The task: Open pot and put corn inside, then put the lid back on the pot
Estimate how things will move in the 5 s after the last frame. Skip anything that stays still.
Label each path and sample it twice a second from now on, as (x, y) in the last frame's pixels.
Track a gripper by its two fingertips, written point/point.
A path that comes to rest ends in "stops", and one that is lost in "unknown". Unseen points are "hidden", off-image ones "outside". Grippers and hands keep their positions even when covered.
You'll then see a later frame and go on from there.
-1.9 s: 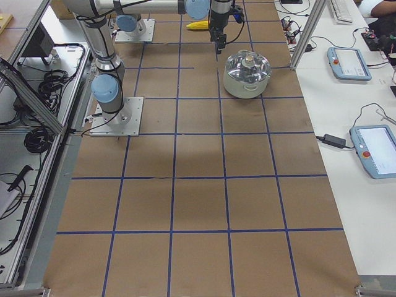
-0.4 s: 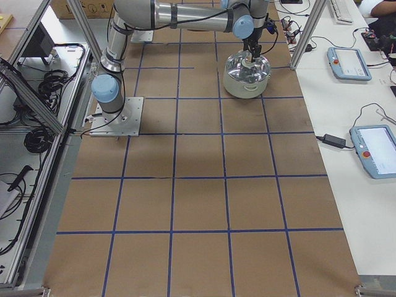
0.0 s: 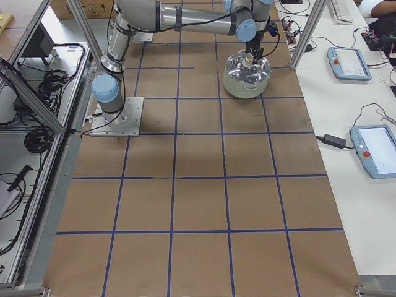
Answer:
glass pot lid: (247, 66) (247, 66) (245, 62) (243, 57) (236, 54) (228, 52) (220, 51) stops
yellow corn cob: hidden hidden hidden (200, 25) (200, 25) (200, 25) (200, 25) (204, 25) (208, 24) (214, 24) (227, 31)
robot's left gripper: outside outside outside outside outside (205, 6)/(205, 13) (204, 15)/(204, 22) (206, 22)/(206, 29) (207, 25)/(207, 27) (220, 23)/(220, 25) (235, 24)/(235, 26)
robot's right gripper: (247, 54)/(254, 65) (247, 57)/(252, 65) (246, 58)/(250, 64) (240, 46)/(244, 52) (225, 36)/(229, 42) (217, 39)/(221, 46) stops

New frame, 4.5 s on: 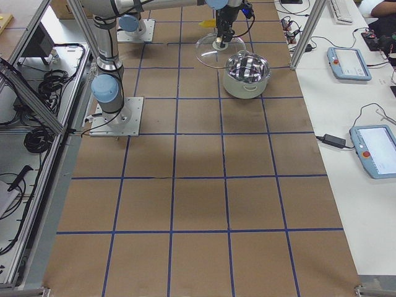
glass pot lid: (221, 51) (221, 51) (221, 51) (221, 51) (223, 53) (225, 54) (229, 56) (238, 58) (247, 60) (251, 62) (251, 64)
yellow corn cob: (213, 24) (226, 31) (239, 38) (249, 47) (249, 58) (250, 70) (250, 77) stops
robot's left gripper: (219, 23)/(219, 25) (234, 24)/(234, 26) (250, 32)/(251, 35) (258, 49)/(258, 51) (258, 55)/(258, 58) (257, 50)/(259, 58) (255, 34)/(256, 42) (244, 13)/(246, 22) outside/(225, 3) outside outside
robot's right gripper: (218, 41)/(222, 47) (218, 41)/(221, 47) (218, 41)/(222, 47) (218, 41)/(222, 48) (218, 43)/(222, 49) (219, 45)/(222, 51) (231, 48)/(234, 54) (244, 48)/(248, 54) (250, 52)/(254, 57) (250, 55)/(254, 61) (250, 55)/(254, 61)

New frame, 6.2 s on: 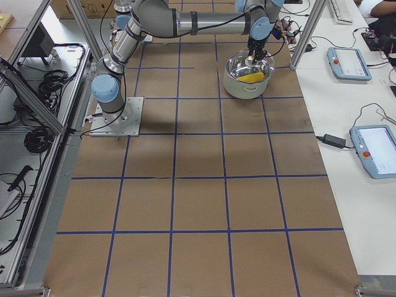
robot's right gripper: (249, 58)/(253, 64) (250, 57)/(254, 63) (249, 57)/(253, 62) (247, 57)/(251, 63) (247, 58)/(251, 64) (247, 58)/(251, 64) (247, 59)/(251, 65) (247, 57)/(253, 66) (246, 55)/(254, 66) (247, 52)/(254, 63) (246, 51)/(252, 62)

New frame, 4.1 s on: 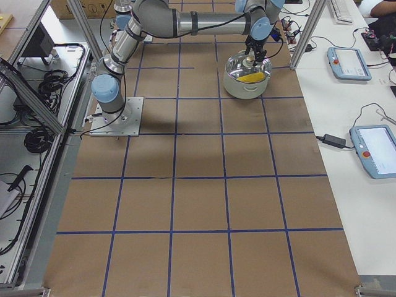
robot's right gripper: (246, 55)/(254, 66) (246, 52)/(254, 63) (246, 51)/(252, 62) (246, 49)/(253, 61) stops

